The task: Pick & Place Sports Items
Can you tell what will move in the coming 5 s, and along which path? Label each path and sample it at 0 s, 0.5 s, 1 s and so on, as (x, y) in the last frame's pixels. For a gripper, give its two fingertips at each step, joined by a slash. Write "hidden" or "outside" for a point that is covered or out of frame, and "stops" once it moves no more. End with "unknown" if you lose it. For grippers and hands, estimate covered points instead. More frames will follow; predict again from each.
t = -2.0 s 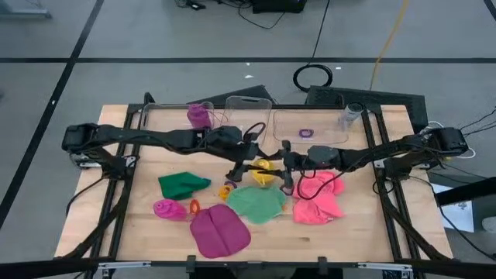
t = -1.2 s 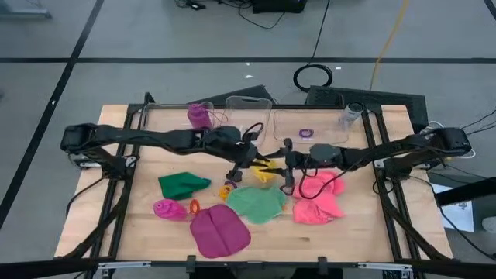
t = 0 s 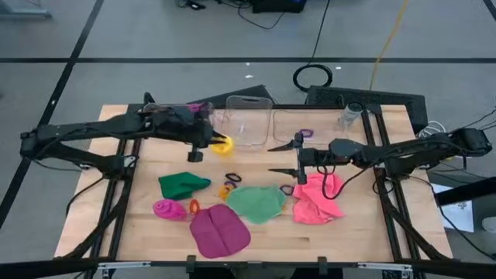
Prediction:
yellow water bottle: (222, 146) (191, 130) (171, 119) (168, 115) (170, 113) (169, 113) (167, 114) (165, 114) stops
left gripper: (226, 143)/(227, 137) (194, 123)/(194, 118) (171, 109)/(170, 103) (165, 104)/(165, 98) (166, 102)/(165, 96) (164, 100)/(162, 95) (166, 105)/(164, 98) (170, 114)/(169, 104) (174, 122)/(173, 110) (196, 137)/(195, 124) (225, 146)/(224, 134)

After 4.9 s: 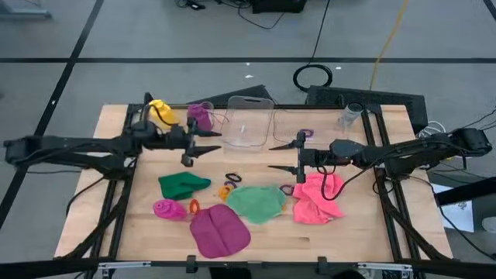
left gripper: (222, 146)/(222, 134) (237, 145)/(235, 136) (252, 150)/(245, 143) (278, 156)/(270, 147) (287, 154)/(279, 146) (287, 154)/(279, 145) (288, 152)/(278, 143) (288, 152)/(278, 143) (288, 152)/(279, 142) (285, 154)/(278, 144) (267, 155)/(262, 143)

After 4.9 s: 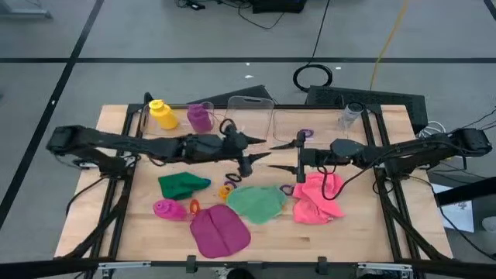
light green cap: (257, 204) (257, 204) (257, 204) (257, 204) (257, 204) (257, 204) (257, 204) (257, 204) (255, 201) (248, 192) (243, 167)
left gripper: (271, 153)/(267, 141) (249, 164)/(246, 151) (226, 174)/(226, 161) (232, 167)/(237, 156) (231, 165)/(239, 155) (224, 171)/(235, 163) (220, 184)/(236, 178) (227, 189)/(238, 181) (226, 189)/(237, 181) (228, 191)/(237, 181) (235, 182)/(243, 169)
right gripper: (269, 149)/(268, 166) (269, 149)/(268, 166) (268, 149)/(267, 166) (268, 149)/(267, 165) (266, 150)/(266, 166) (263, 161)/(265, 177) (262, 186)/(268, 200) (260, 186)/(267, 200) (260, 186)/(263, 193) (255, 181)/(256, 183) (251, 164)/(252, 166)

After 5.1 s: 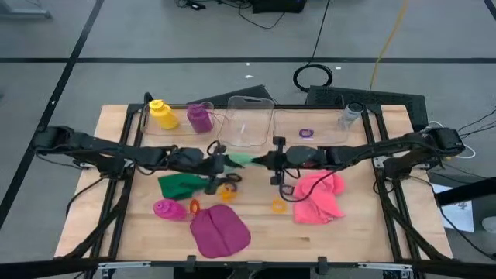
light green cap: (242, 161) (245, 161) (248, 161) (251, 162) (252, 162) (252, 149) (252, 139) (253, 129) (251, 124) stops
left gripper: (237, 180)/(245, 167) (239, 173)/(244, 162) (241, 165)/(243, 156) (242, 160)/(242, 155) (239, 157)/(239, 155) (238, 138)/(238, 136) (241, 131)/(241, 129) (244, 123)/(245, 121) (244, 120)/(246, 119) (243, 121)/(245, 119) (242, 117)/(243, 115)
right gripper: (250, 160)/(251, 162) (249, 159)/(250, 161) (248, 159)/(248, 161) (246, 160)/(246, 161) (248, 159)/(249, 162) (260, 141)/(259, 154) (265, 140)/(263, 152) (271, 138)/(267, 150) stops

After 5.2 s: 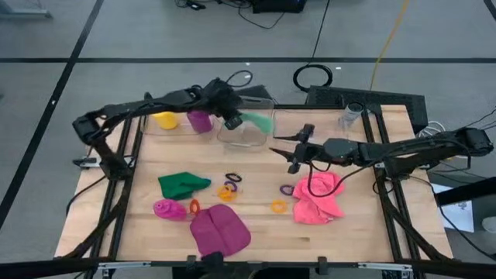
light green cap: (254, 122) (261, 138) (264, 144) (265, 148) (262, 150) (260, 152) (259, 153) (257, 151) (256, 150) (256, 148) (257, 146)
left gripper: (241, 115)/(243, 113) (251, 134)/(252, 132) (255, 138)/(255, 136) (258, 141)/(259, 139) (262, 145)/(263, 143) (266, 146)/(266, 144) (266, 144)/(267, 141) (264, 143)/(266, 136) (263, 143)/(264, 128) (267, 143)/(267, 125) (272, 142)/(273, 126)

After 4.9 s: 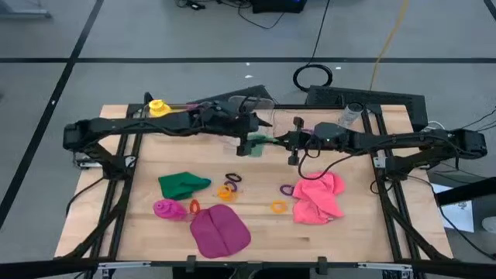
light green cap: (257, 146) (258, 144) (258, 142) (259, 140) (260, 138) (261, 138) (256, 133) (250, 126) (247, 125) (247, 130) (247, 133)
left gripper: (273, 142)/(273, 126) (270, 144)/(271, 131) (269, 145)/(271, 136) (268, 147)/(270, 133) (268, 144)/(269, 131) (264, 136)/(265, 132) (258, 129)/(259, 126) (252, 122)/(253, 120) (248, 121)/(249, 119) (250, 127)/(252, 124) (251, 129)/(253, 126)

